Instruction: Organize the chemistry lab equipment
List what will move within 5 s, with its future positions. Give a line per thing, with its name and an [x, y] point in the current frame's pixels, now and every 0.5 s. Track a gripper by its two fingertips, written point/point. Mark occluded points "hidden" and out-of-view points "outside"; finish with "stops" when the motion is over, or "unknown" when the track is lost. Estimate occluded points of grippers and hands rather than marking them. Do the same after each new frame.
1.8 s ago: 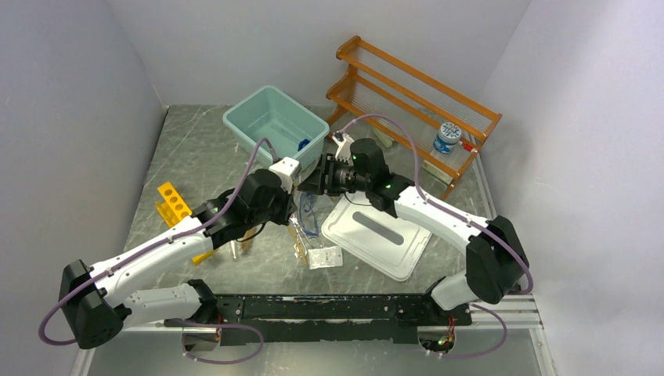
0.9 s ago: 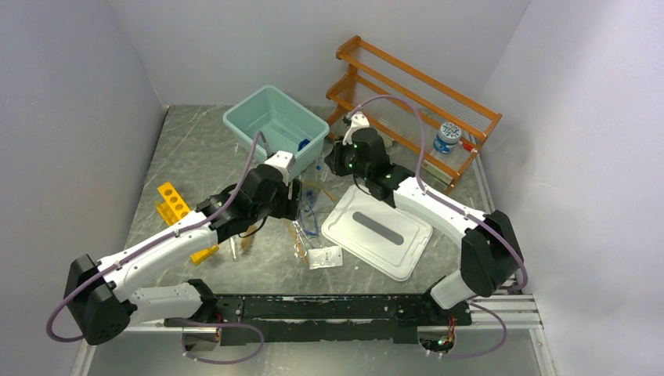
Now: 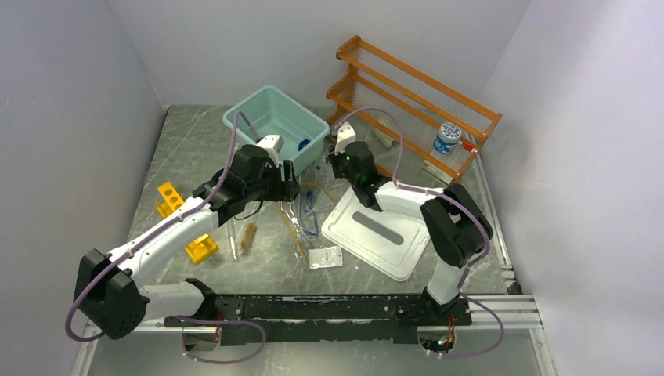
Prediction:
robot's right gripper: [331, 157]/[334, 156] [330, 157]/[333, 156] [332, 163]/[334, 161] [332, 165]/[335, 163] [328, 170]/[342, 164] [328, 145]/[339, 142] [323, 152]/[329, 151] [323, 155]/[326, 155] [324, 159]/[326, 158] [325, 164]/[326, 163] [324, 156]/[329, 155]

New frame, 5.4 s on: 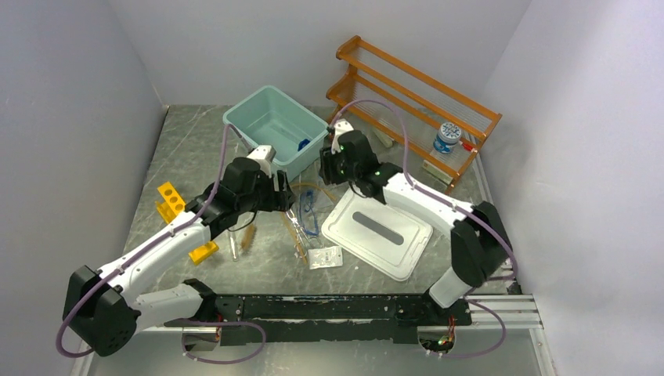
blue safety glasses: [308, 214] [308, 214] [308, 214] [292, 176] [266, 114] [266, 112] [273, 120] [281, 130] [280, 142] [275, 151] [275, 151]
robot's left gripper: [275, 195]/[295, 197] [263, 208]/[284, 206] [263, 213]/[283, 210] [252, 193]/[274, 188] [217, 156]/[242, 150] [223, 157]/[249, 152] [231, 164]/[256, 160] [237, 169]/[262, 166] [240, 173]/[265, 170] [247, 184]/[271, 182] [258, 212]/[281, 209]
robot's right gripper: [321, 173]/[331, 169] [306, 222]/[318, 218] [305, 220]/[306, 220] [305, 216]/[305, 216] [270, 130]/[270, 130] [274, 139]/[274, 139] [279, 134]/[279, 134] [288, 142]/[290, 140] [287, 137]/[292, 133] [284, 113]/[295, 107] [311, 180]/[327, 177]

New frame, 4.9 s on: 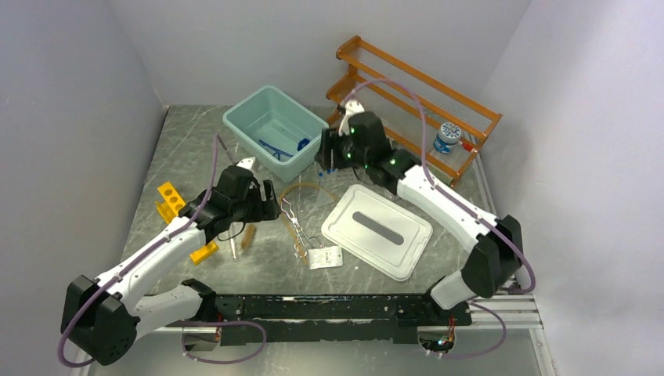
robot's left gripper: [257, 211]/[280, 209] [252, 203]/[275, 199] [249, 202]/[272, 197] [246, 201]/[269, 196] [249, 203]/[271, 196] [273, 206]/[289, 200] [284, 195]/[284, 194] [283, 153]/[283, 153] [283, 131]/[284, 131] [271, 149]/[272, 148] [267, 154]/[271, 150]
robot's right gripper: [315, 158]/[332, 154] [290, 222]/[301, 220] [290, 215]/[298, 214] [294, 217]/[295, 217] [301, 225]/[302, 225] [286, 211]/[287, 210] [280, 204]/[281, 204] [291, 185]/[306, 177] [312, 196]/[327, 191] stops

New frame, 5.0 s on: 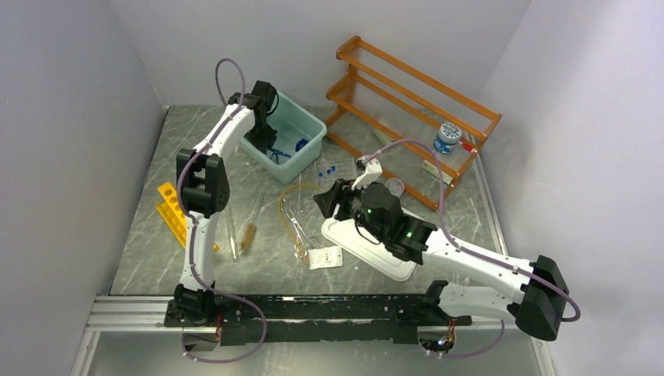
amber rubber tubing: [299, 211] [299, 211] [299, 211] [299, 211] [299, 211] [299, 215] [288, 225] [276, 217] [254, 178] [254, 137] [264, 122]
robot's left gripper: [267, 154]/[271, 150] [265, 147]/[273, 142] [248, 125]/[258, 119] [221, 178]/[239, 171] [223, 196]/[240, 190] [243, 215]/[264, 205] [267, 225]/[280, 217] [276, 217]/[276, 217] [248, 172]/[248, 172] [246, 111]/[246, 111] [264, 98]/[264, 98]
robot's right gripper: [316, 195]/[331, 193] [317, 199]/[333, 197] [304, 211]/[320, 208] [284, 239]/[292, 234] [284, 236]/[289, 233] [286, 240]/[286, 240] [274, 234]/[274, 234] [274, 234]/[279, 228] [283, 211]/[297, 199] [303, 191]/[320, 183] [308, 188]/[325, 182]

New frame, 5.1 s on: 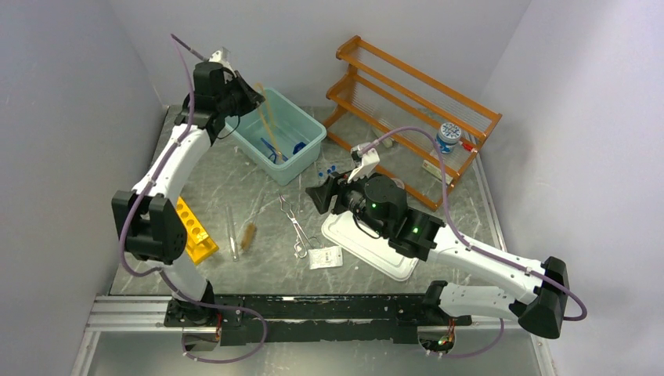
amber rubber tubing: [266, 119] [276, 126] [272, 133] stops
brown test tube brush: [252, 223] [252, 223] [252, 223] [252, 223] [252, 223] [255, 226] [253, 213] [250, 198] [265, 170] [281, 141] [282, 126]
robot's left gripper: [265, 99]/[265, 99] [271, 117]/[274, 115] [246, 101]/[262, 94] [215, 156]/[240, 150] [234, 218]/[248, 213] [251, 224]/[261, 222] [257, 223]/[257, 223] [253, 192]/[253, 192] [269, 124]/[269, 124] [284, 128]/[284, 128] [279, 122]/[280, 121]
robot's right gripper: [308, 187]/[326, 181] [311, 189]/[329, 184] [312, 191]/[330, 186] [311, 199]/[329, 195] [309, 204]/[327, 199] [307, 207]/[325, 203] [307, 205]/[324, 200] [310, 201]/[327, 197] [321, 192]/[339, 192] [329, 191]/[347, 191] [333, 193]/[351, 193]

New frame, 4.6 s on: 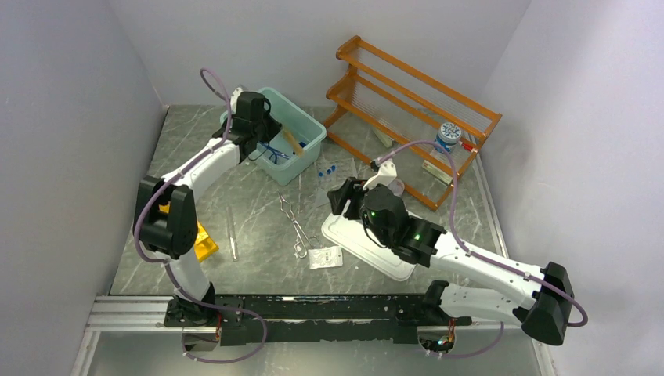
metal crucible tongs: [298, 230] [298, 230] [298, 230] [298, 230] [298, 230] [298, 230] [297, 234] [296, 240] [290, 242] stops
small white packet: [326, 258] [326, 258] [326, 258] [326, 258] [326, 258] [326, 258] [325, 260] [325, 262] [320, 266] stops
robot's left gripper: [281, 126]/[281, 126] [282, 123]/[283, 122] [284, 111]/[289, 105] [288, 97]/[307, 93] [263, 167]/[285, 166] [231, 221]/[251, 211] [238, 223]/[255, 212] [248, 233]/[268, 219] [259, 225]/[274, 212] [250, 225]/[266, 212] [249, 227]/[266, 215]
robot's right gripper: [330, 192]/[348, 192] [333, 193]/[351, 194] [333, 195]/[350, 196] [333, 196]/[351, 197] [316, 211]/[334, 208] [286, 226]/[302, 219] [288, 225]/[294, 222] [288, 228]/[289, 227] [282, 229]/[282, 229] [283, 206]/[297, 198] [283, 203]/[294, 194]

